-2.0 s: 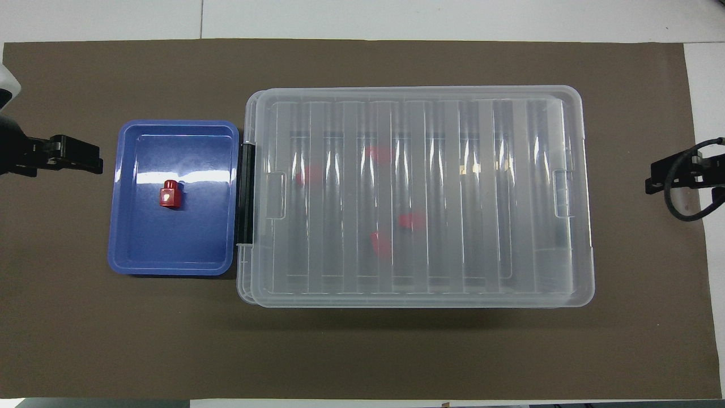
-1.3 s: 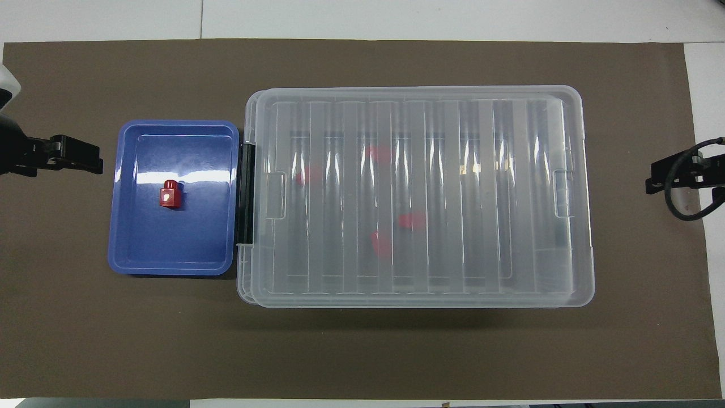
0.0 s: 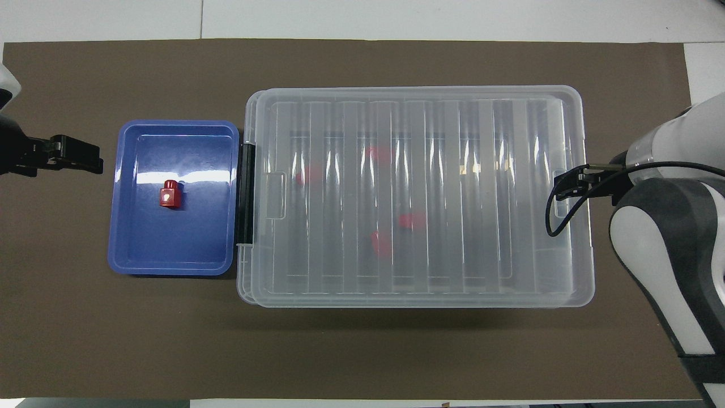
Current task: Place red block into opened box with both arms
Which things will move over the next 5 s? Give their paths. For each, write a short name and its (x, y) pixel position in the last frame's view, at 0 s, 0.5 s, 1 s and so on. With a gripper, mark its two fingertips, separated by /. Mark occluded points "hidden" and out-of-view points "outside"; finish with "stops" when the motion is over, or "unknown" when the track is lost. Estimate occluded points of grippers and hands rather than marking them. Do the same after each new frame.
clear ribbed plastic lid: (420, 197) (420, 197) (420, 197) (433, 197) (452, 198) (481, 200) (503, 201) (516, 201) (532, 202) (542, 202) (543, 202)
small red block: (170, 195) (170, 195) (170, 195) (170, 195) (170, 195) (170, 195) (170, 195) (170, 195) (160, 194) (160, 188) (205, 182)
robot's left gripper: (93, 163)/(30, 167) (93, 163)/(30, 167) (93, 163)/(30, 167) (93, 164)/(30, 167) (96, 163)/(34, 166) (133, 174)/(80, 177) (175, 192)/(132, 195) (185, 194)/(151, 198) (173, 200)/(158, 203) (138, 187)/(121, 190) (230, 188)/(212, 192)
robot's right gripper: (612, 199)/(561, 195) (609, 207)/(560, 202) (615, 213)/(567, 209) (636, 214)/(588, 210) (655, 214)/(606, 212) (690, 215)/(641, 215) (713, 217)/(664, 220) outside/(678, 219) outside/(693, 224) outside/(704, 226) outside/(712, 214)

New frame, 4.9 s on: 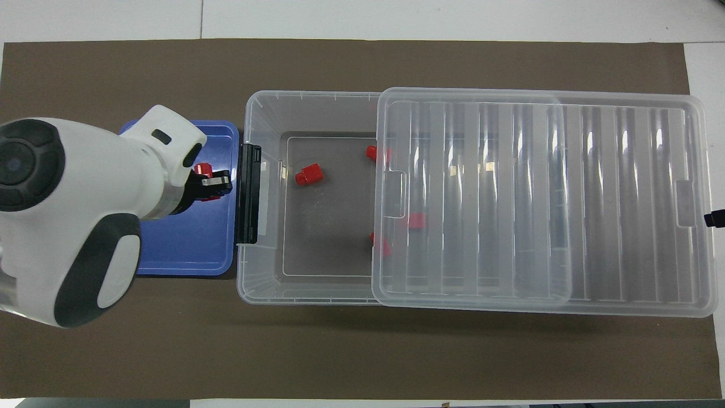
clear ribbed plastic lid: (543, 202) (543, 202) (543, 202) (543, 202) (543, 202) (543, 202) (543, 202) (540, 201) (527, 200) (500, 198) (471, 197)
small red block: (205, 182) hidden hidden (323, 227) stops
robot's left gripper: (217, 186)/(198, 190) (313, 204)/(296, 209) (331, 218)/(316, 223) (340, 218)/(309, 228) (317, 215)/(271, 231) (221, 197)/(168, 212) (111, 160)/(51, 172) (62, 157)/outside (74, 172)/(9, 182) (79, 174)/(14, 183) (85, 175)/(20, 182)
robot's right gripper: outside/(711, 218) outside/(686, 192) outside/(674, 195) outside/(670, 191) outside/(667, 190) outside/(713, 189) outside (724, 209)/(724, 209) (697, 203)/(697, 203) (663, 195)/(662, 195) (631, 191)/(630, 191)

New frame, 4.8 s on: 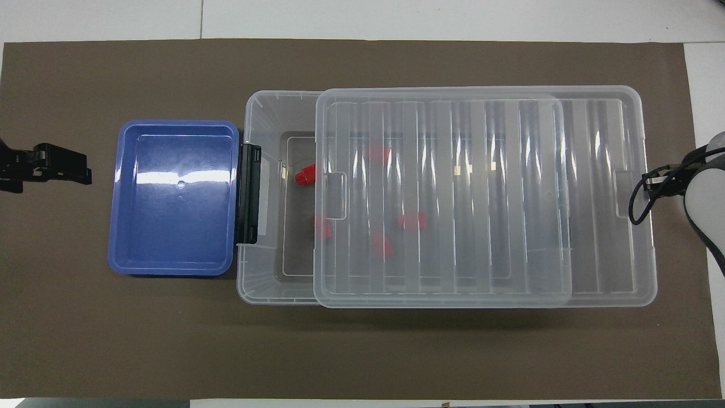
clear ribbed plastic lid: (481, 197) (458, 197) (440, 197) (433, 197) (427, 197) (418, 197) stops
robot's right gripper: (646, 193)/(646, 193) (619, 190)/(619, 190) (601, 189)/(601, 189) (598, 189)/(598, 189) (590, 189)/(589, 189) (586, 189)/(585, 189) (665, 188)/(656, 187) (719, 198)/(661, 191) outside/(667, 181) stops

